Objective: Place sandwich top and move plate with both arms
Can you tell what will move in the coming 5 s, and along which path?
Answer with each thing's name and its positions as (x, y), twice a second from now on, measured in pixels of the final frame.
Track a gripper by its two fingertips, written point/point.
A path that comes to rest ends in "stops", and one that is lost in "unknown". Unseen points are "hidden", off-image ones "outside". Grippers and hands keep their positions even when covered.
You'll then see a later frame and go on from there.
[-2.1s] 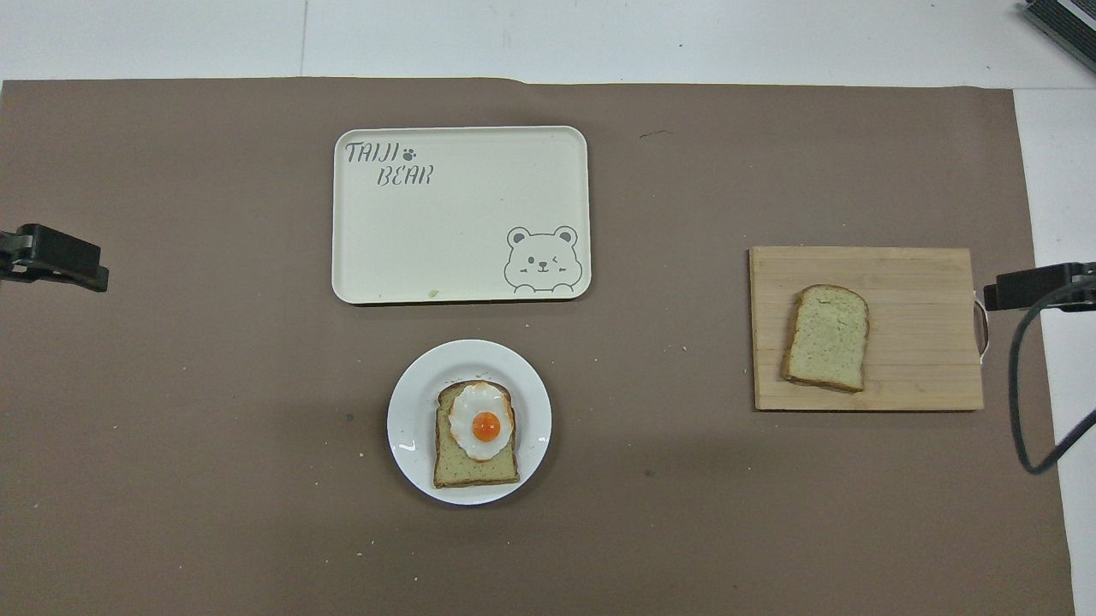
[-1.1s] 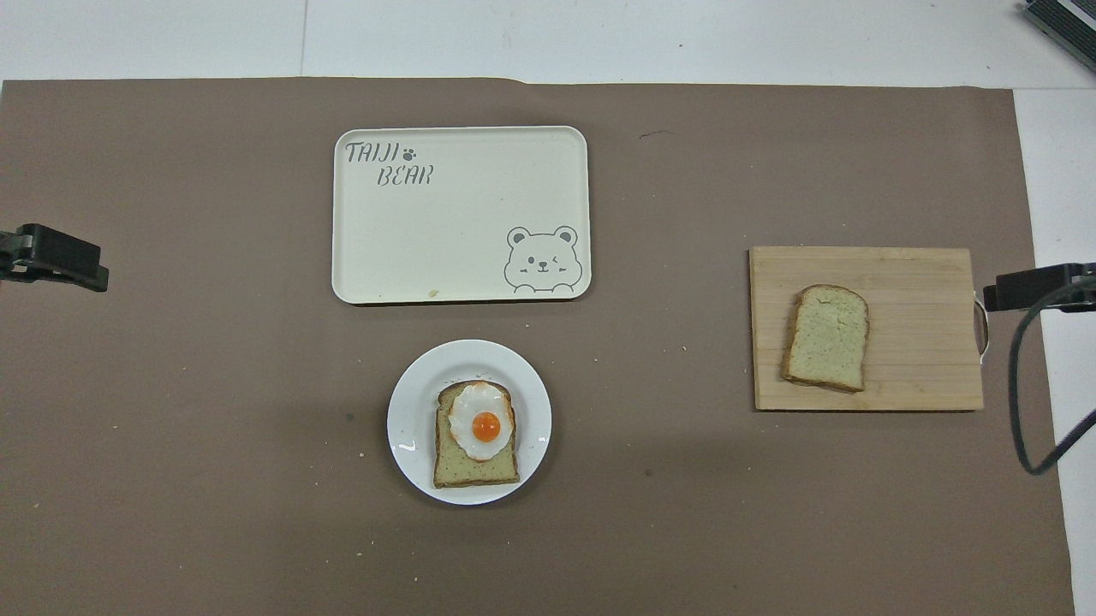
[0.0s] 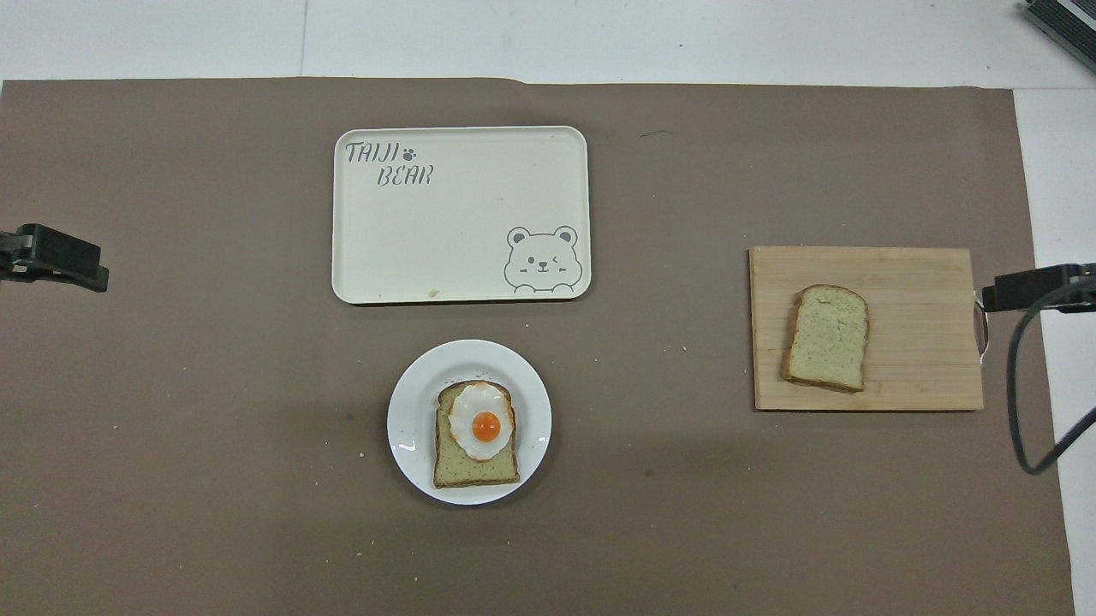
robot's right gripper: (1094, 300)/(993, 302) (1079, 295)/(981, 297) (1049, 288)/(956, 289) (972, 285)/(892, 287) (920, 287)/(852, 286) (921, 307)/(859, 306) (900, 324)/(843, 320) (889, 328)/(836, 321) (875, 332)/(833, 325) (857, 329)/(842, 326) (855, 320)/(849, 319)

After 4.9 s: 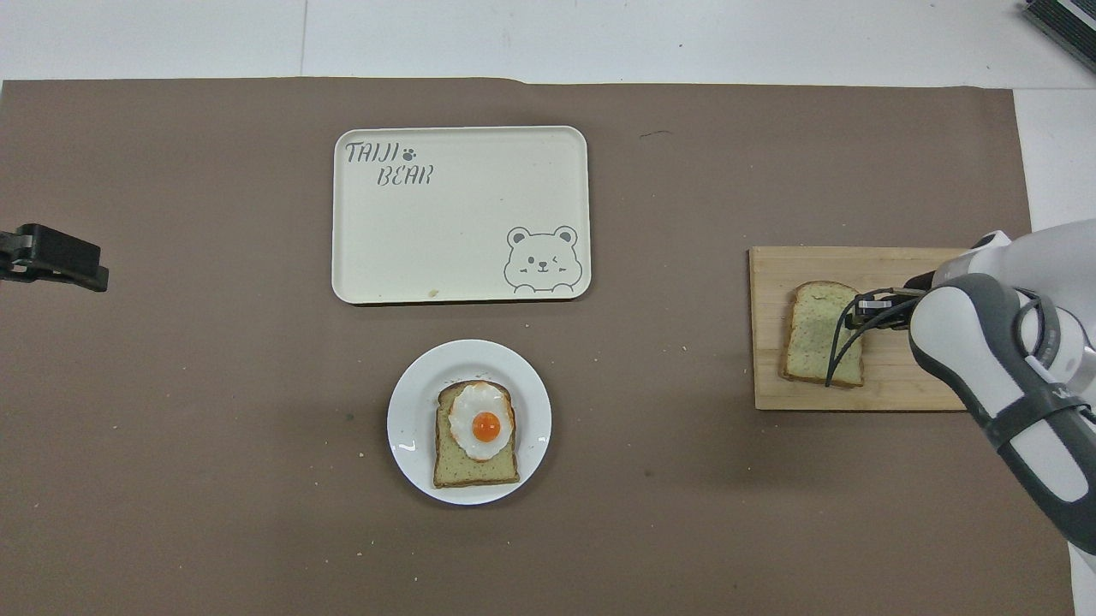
plain bread slice: (824, 334) (812, 327) (754, 334) (629, 361) (510, 397) (472, 412) (458, 412) stops
robot's left gripper: (93, 279)/outside (93, 279)/outside (93, 279)/outside (93, 279)/outside (93, 279)/outside (93, 279)/outside (93, 279)/outside (100, 279)/outside (201, 287)/(126, 297) (305, 330)/(244, 337) (348, 379)/(301, 381)
robot's right gripper: (854, 324)/(848, 323) (846, 315)/(840, 315) (796, 314)/(790, 315) (666, 345)/(659, 345) (544, 384)/(536, 384) (506, 395)/(499, 396) (487, 394)/(480, 395) (498, 389)/(471, 391) (567, 336)/(506, 344) (689, 308)/(624, 317) (801, 310)/(730, 314)

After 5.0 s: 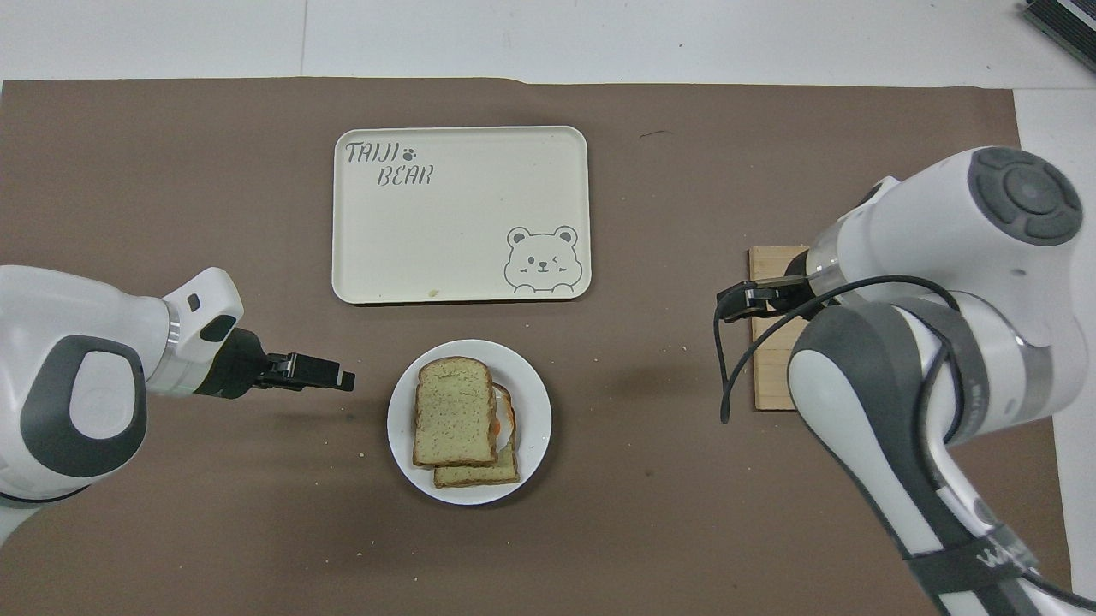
plain bread slice: (454, 412) (454, 412) (454, 412) (459, 412) (461, 413) (463, 412) (454, 390) (432, 336) (410, 239) (419, 199) (432, 199)
round white plate: (469, 421) (469, 421) (469, 421) (475, 421) (477, 421) (478, 421) (468, 402) (448, 350) (426, 252) (435, 213) (445, 211)
bread slice with egg topping: (476, 435) (476, 435) (476, 435) (480, 435) (481, 435) (481, 434) (470, 416) (451, 364) (431, 268) (440, 227) (451, 223)
fried egg: (481, 421) (481, 421) (481, 421) (485, 421) (487, 421) (488, 421) (476, 402) (458, 350) (439, 252) (447, 213) (458, 211)
robot's left gripper: (347, 379)/(300, 380) (404, 420)/(366, 423) (408, 433)/(381, 435) (412, 439)/(398, 439) (424, 442)/(413, 443) (425, 438)/(421, 438) (406, 414)/(404, 414) (387, 366)/(385, 366) (364, 274)/(363, 276) (376, 233)/(374, 236) (390, 232)/(388, 235)
robot's right gripper: (799, 311)/(728, 314) (916, 308)/(835, 305) (1039, 303)/(940, 297) outside/(995, 304) (1094, 320)/(992, 313) (1093, 336)/(992, 327) stops

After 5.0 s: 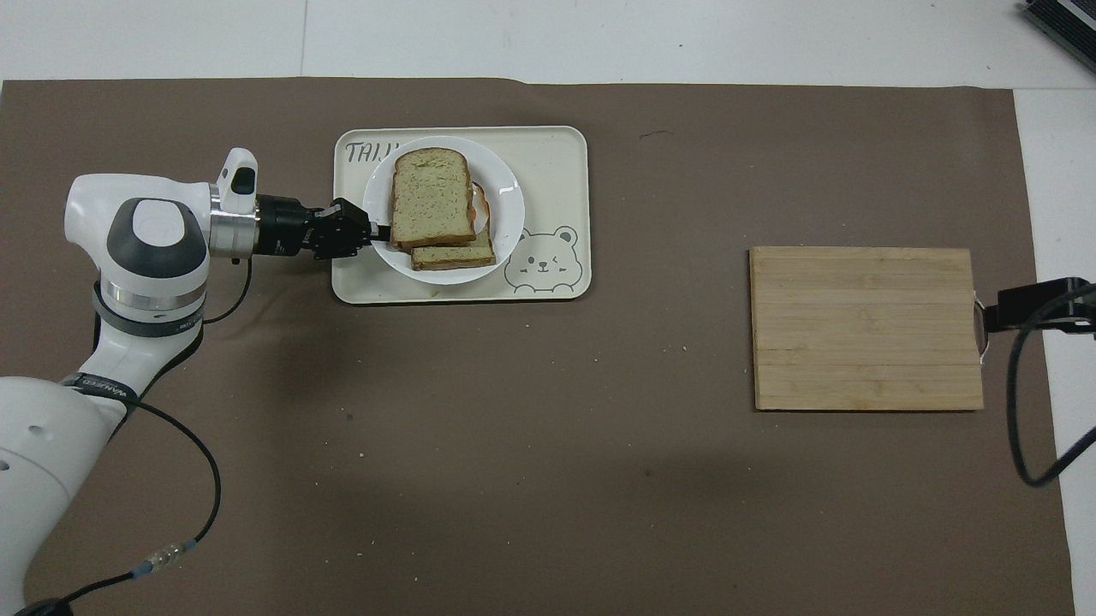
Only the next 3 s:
plain bread slice: (431, 198) (451, 203) stops
round white plate: (445, 210) (465, 214) stops
bread slice with egg topping: (450, 222) (470, 227) stops
fried egg: (457, 210) (476, 215) stops
robot's left gripper: (390, 232)/(388, 235) (415, 233)/(409, 239) (364, 201)/(334, 224) (294, 190)/(245, 214) (186, 221)/(107, 229) (114, 266)/(17, 272) (103, 266)/(5, 273)

